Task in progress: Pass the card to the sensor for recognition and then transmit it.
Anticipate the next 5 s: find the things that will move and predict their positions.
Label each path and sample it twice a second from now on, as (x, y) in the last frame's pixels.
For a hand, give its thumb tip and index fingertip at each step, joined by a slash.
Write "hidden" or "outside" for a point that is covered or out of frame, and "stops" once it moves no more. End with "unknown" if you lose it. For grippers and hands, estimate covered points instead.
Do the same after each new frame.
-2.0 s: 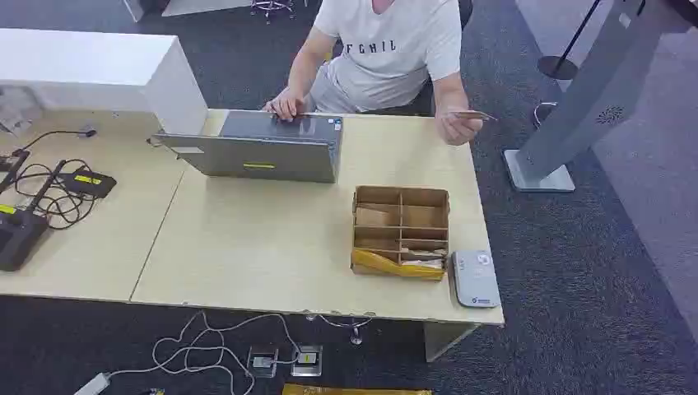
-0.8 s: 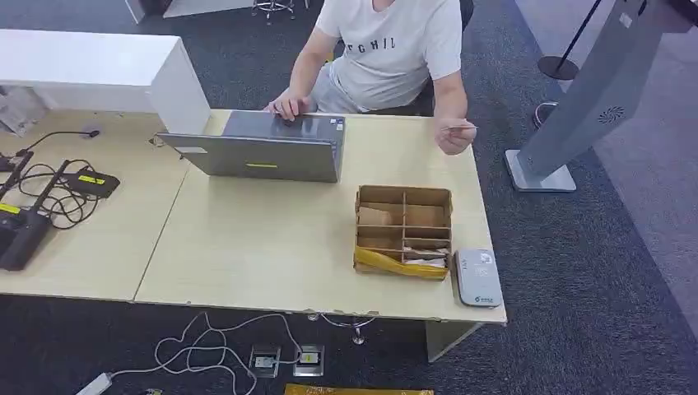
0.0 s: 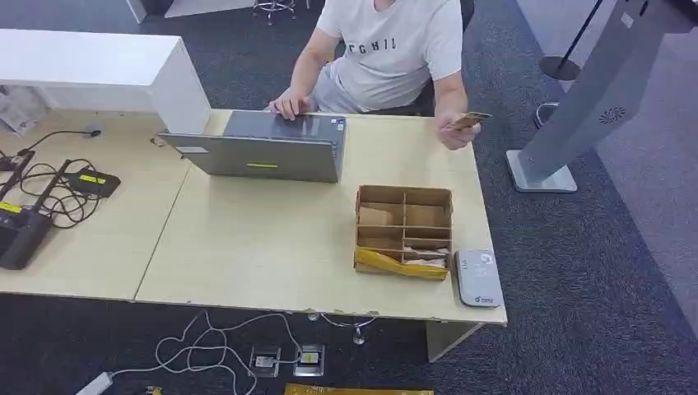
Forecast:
gold card: (468, 120) (471, 111) (456, 109) hidden hidden hidden hidden hidden (581, 129) (581, 137) (558, 198)
robot hand: outside outside outside outside outside (560, 83)/(555, 40) (553, 131)/(551, 95) (564, 138)/(565, 122) (576, 133)/(576, 118) (578, 142)/(578, 125) (554, 202)/(553, 185)
human hand on the right: (458, 118)/(468, 128) (458, 117)/(469, 123) (446, 114)/(457, 119) (464, 105)/(475, 113) (503, 93)/(512, 104) (537, 92)/(546, 104) (551, 124)/(559, 133) (531, 126)/(533, 137) (425, 105)/(421, 116) (365, 104)/(359, 111) (363, 107)/(356, 117)

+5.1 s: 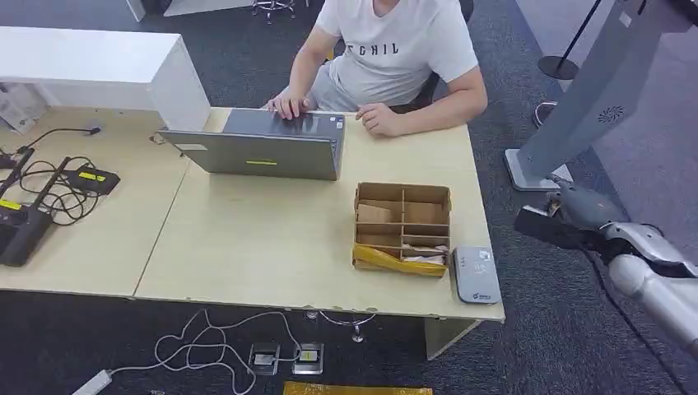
gold card: (553, 210) (545, 206) (531, 217) (519, 227) (511, 238) (503, 247) (496, 250) (497, 250) (499, 250) (501, 251) (542, 75)
robot hand: (550, 214)/(549, 197) (543, 210)/(541, 193) (529, 219)/(527, 203) (517, 229)/(515, 213) (510, 240)/(508, 224) (502, 250)/(500, 234) (494, 253)/(491, 239) (495, 253)/(491, 239) (497, 252)/(495, 237) (498, 253)/(496, 237) (549, 79)/(543, 59)

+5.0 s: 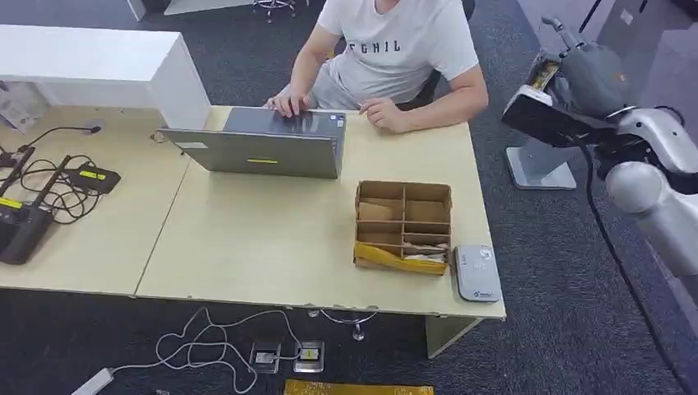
gold card: (542, 75) (567, 38) (562, 51) (527, 84) (478, 105) (421, 123) (376, 138) (374, 139) (374, 139) hidden (375, 134)
robot hand: (549, 79)/(543, 59) (575, 41)/(568, 21) (570, 53)/(563, 29) (538, 86)/(529, 68) (523, 104)/(515, 76) (520, 116)/(514, 67) (521, 128)/(519, 65) (541, 136)/(545, 89) (564, 176)/(573, 128) (558, 213)/(570, 160) (531, 233)/(543, 176)
human hand on the right: (365, 104)/(359, 112) (442, 70)/(454, 62) (487, 73)/(534, 72) (492, 93)/(514, 88) (465, 110)/(473, 104) (420, 121)/(422, 126) (381, 131)/(379, 143) (372, 133)/(370, 145) stops

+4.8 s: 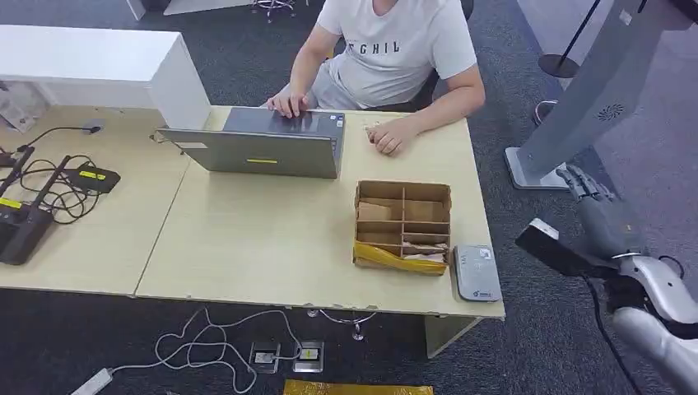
robot hand: (546, 228)/(557, 171) (509, 240)/(521, 184) (471, 252)/(485, 197) (444, 260)/(459, 205) (434, 264)/(447, 207) (423, 267)/(435, 210) (423, 266)/(436, 209) (422, 258)/(435, 203) (426, 254)/(438, 201) stops

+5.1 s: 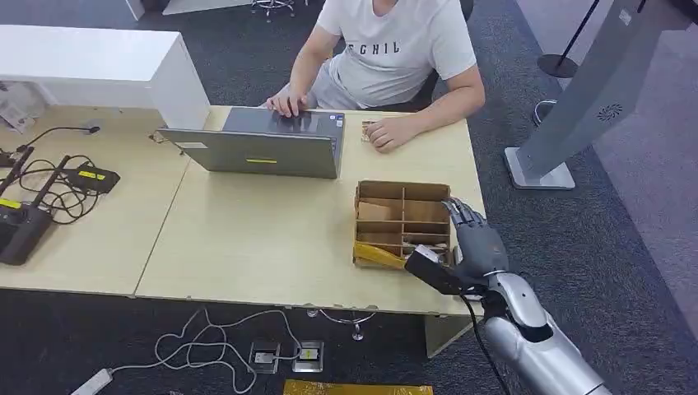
tan card: (424, 252) (424, 252) (424, 252) (424, 252) (424, 252) (424, 252) (424, 251) hidden hidden (451, 133) (444, 113)
robot hand: (430, 252)/(442, 201) (430, 252)/(442, 203) (425, 255)/(436, 207) (420, 259)/(431, 211) (418, 262)/(428, 218) (421, 262)/(428, 229) (425, 259)/(426, 240) (441, 229)/(435, 212) (456, 186)/(446, 171) (459, 133)/(454, 119) (452, 111)/(447, 97)
human hand on the right: (368, 129)/(370, 137) (368, 129)/(370, 137) (368, 129)/(369, 137) (368, 129)/(369, 137) (368, 129)/(369, 137) (368, 129)/(369, 137) (368, 129)/(369, 137) (370, 126)/(372, 135) (384, 119)/(388, 128) (427, 102)/(438, 115) (426, 106)/(437, 122)

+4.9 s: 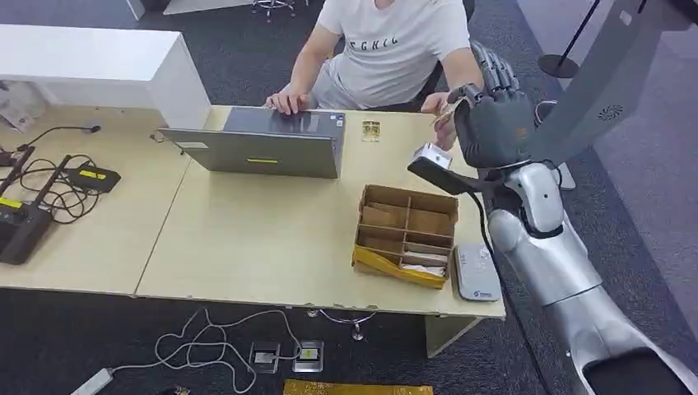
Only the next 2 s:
tan card: (445, 116) (438, 103) (423, 113) (407, 124) (392, 134)
robot hand: (454, 113)/(448, 99) (446, 103)/(442, 87) (437, 111)/(442, 80) (427, 120)/(442, 73) (418, 129)/(443, 67)
human hand on the right: (424, 108)/(438, 124) (431, 98)/(431, 115) (417, 109)/(419, 122) (402, 120)/(408, 130) (388, 131)/(396, 137)

